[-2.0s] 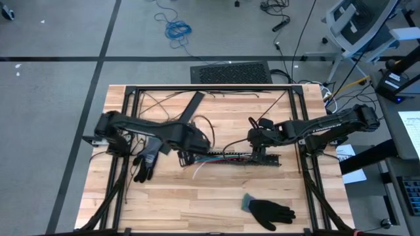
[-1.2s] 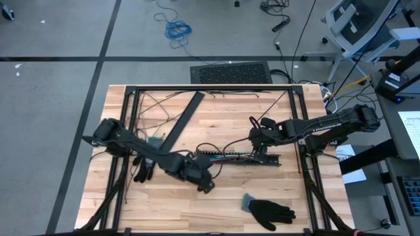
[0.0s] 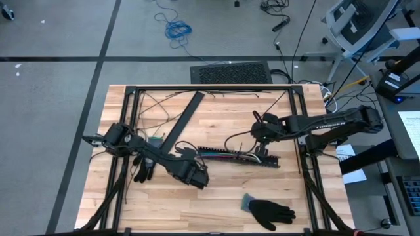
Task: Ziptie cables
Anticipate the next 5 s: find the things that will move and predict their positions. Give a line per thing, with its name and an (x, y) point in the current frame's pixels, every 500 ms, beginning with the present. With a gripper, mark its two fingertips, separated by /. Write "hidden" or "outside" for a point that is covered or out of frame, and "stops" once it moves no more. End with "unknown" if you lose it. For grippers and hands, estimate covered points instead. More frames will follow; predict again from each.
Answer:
black zip tie: (239, 151) (240, 142) (240, 140) (240, 140) (240, 140) (236, 139) (236, 137) (237, 145) stops
robot's left gripper: (190, 161)/(190, 161) (192, 146)/(192, 146) (191, 145)/(191, 145) (190, 145)/(190, 145) (190, 145)/(190, 145) (190, 145)/(190, 145) (188, 150)/(188, 150) (199, 161)/(199, 162) (198, 182)/(198, 183) (196, 180)/(196, 180) (187, 162)/(187, 162)
robot's right gripper: (255, 136)/(255, 136) (256, 134)/(256, 134) (274, 153)/(274, 152) (273, 162)/(275, 152) (261, 159)/(264, 150) (257, 158)/(259, 153) (259, 155)/(259, 155) (260, 157)/(260, 157) stops

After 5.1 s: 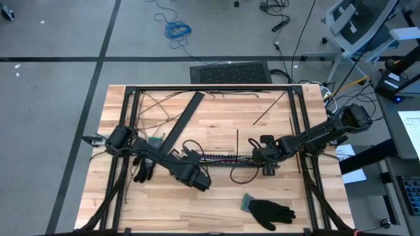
robot's left gripper: (187, 161)/(187, 161) (173, 169)/(173, 169) (176, 155)/(176, 155) (201, 167)/(201, 167) (192, 165)/(192, 165) (181, 158)/(181, 158) (185, 144)/(185, 144) (188, 146)/(188, 146) (203, 175)/(203, 175) (191, 165)/(191, 165) (187, 152)/(187, 152)

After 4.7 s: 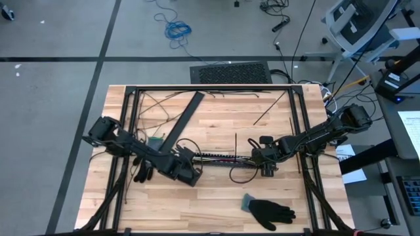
robot's left gripper: (191, 161)/(191, 161) (188, 145)/(188, 145) (188, 152)/(188, 152) (169, 167)/(169, 167) (191, 157)/(191, 157) (186, 162)/(186, 162) (186, 156)/(186, 156) (195, 172)/(195, 172) (190, 157)/(190, 157) (194, 160)/(194, 160) (192, 133)/(192, 133)

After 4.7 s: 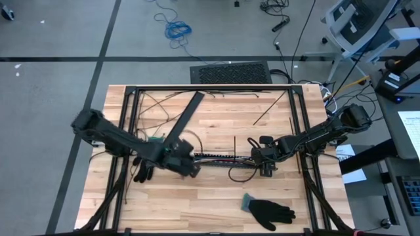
black slotted cable duct: (234, 161) (238, 161) (242, 161) (243, 161) (243, 161) (243, 161) (243, 161) (243, 161) (243, 161) (243, 161) (237, 160)
black zip tie: (235, 149) (239, 152) (243, 154) (243, 154) (243, 153) (243, 152) (243, 152) (243, 152) (242, 153) (236, 154) (227, 153)
robot's left gripper: (194, 159)/(194, 159) (189, 127)/(189, 127) (181, 125)/(182, 126) (173, 116)/(175, 118) (189, 126)/(190, 127) (206, 134)/(206, 134) (200, 132)/(200, 132) (182, 114)/(182, 114) (172, 107)/(172, 107) (170, 109)/(170, 109) (168, 110)/(168, 110)
robot's right gripper: (259, 159)/(259, 159) (261, 159)/(261, 158) (263, 160)/(263, 151) (278, 146)/(279, 136) (297, 154)/(299, 151) (295, 160)/(295, 160) (275, 165)/(275, 165) (255, 161)/(255, 161) (247, 154)/(248, 150) (248, 160)/(248, 151) (241, 161)/(241, 155)

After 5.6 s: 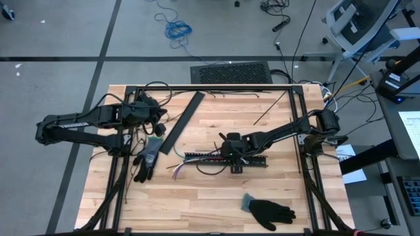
black zip tie: (217, 150) (207, 153) (211, 151) (215, 150) (219, 149) stops
flat black duct cover: (182, 123) (182, 123) (182, 123) (182, 123) (182, 123) (182, 123) (182, 123) (185, 125) (194, 132) stops
robot's left gripper: (167, 111)/(167, 111) (166, 111)/(166, 111) (164, 112)/(164, 112) (168, 106)/(168, 106) (176, 99)/(176, 99) (180, 94)/(180, 94) (184, 100)/(184, 100) (190, 107)/(190, 107) (215, 121)/(215, 121) (220, 102)/(220, 102) (185, 92)/(185, 92)
robot's right gripper: (227, 159)/(226, 154) (216, 159)/(216, 155) (233, 149)/(232, 144) (238, 107)/(241, 101) (218, 91)/(220, 85) (214, 66)/(214, 65) (220, 60)/(220, 60) (223, 64)/(223, 64) (234, 65)/(234, 65) (253, 79)/(253, 79) (235, 116)/(236, 112)

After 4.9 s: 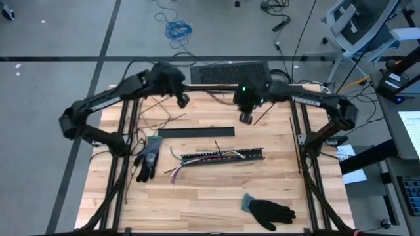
flat black duct cover: (196, 132) (196, 132) (197, 126) (201, 125) (216, 139) (223, 129) (225, 127) (222, 128) stops
robot's left gripper: (189, 88)/(189, 88) (184, 104)/(184, 104) (185, 104)/(185, 104) (186, 104)/(186, 104) (187, 102)/(187, 102) (192, 98)/(192, 98) (191, 107)/(192, 110) (194, 110)/(196, 113) (199, 122)/(200, 125) (201, 120)/(201, 124) (202, 125)/(201, 129)
robot's right gripper: (239, 109)/(239, 107) (229, 131)/(232, 121) (231, 130)/(232, 125) (234, 131)/(234, 131) (249, 136)/(249, 136) (258, 127)/(258, 127) (255, 121)/(255, 121) (250, 119)/(250, 119) stops

